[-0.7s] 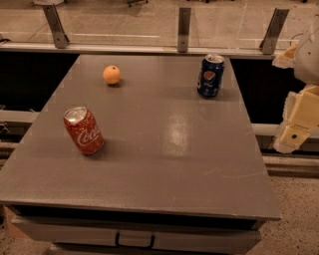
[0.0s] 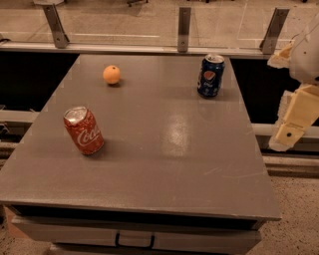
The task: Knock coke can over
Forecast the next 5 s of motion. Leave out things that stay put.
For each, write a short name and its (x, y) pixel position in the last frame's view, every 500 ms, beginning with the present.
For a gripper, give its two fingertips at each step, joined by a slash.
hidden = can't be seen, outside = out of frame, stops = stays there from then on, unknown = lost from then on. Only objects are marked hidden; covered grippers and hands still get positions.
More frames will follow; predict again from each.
red Coca-Cola can: (84, 131) (84, 131) (84, 131) (84, 131) (84, 131) (84, 131) (84, 131) (85, 131) (102, 118) (125, 98) (129, 98)
robot gripper: (277, 147)/(269, 62) (220, 147)/(215, 72) (184, 147)/(180, 76) (156, 149)/(156, 80) (119, 154)/(128, 89) (83, 158)/(99, 96) (70, 153)/(85, 105) (70, 144)/(81, 116) (89, 127)/(98, 106) (113, 107)/(120, 88) (120, 110)/(125, 91)

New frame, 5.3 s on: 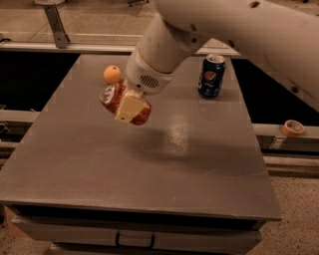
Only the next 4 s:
red Coca-Cola can: (126, 104) (118, 115) (107, 125) (103, 135) (99, 146) (98, 160) (100, 165) (101, 170) (102, 171)
robot gripper: (120, 120)/(124, 100) (116, 132)/(119, 111) (107, 141)/(110, 121) (103, 154)/(107, 126) (100, 167)/(104, 130) (101, 172)/(103, 122) (110, 169)/(112, 119) (134, 159)/(137, 105) (178, 141)/(185, 73)

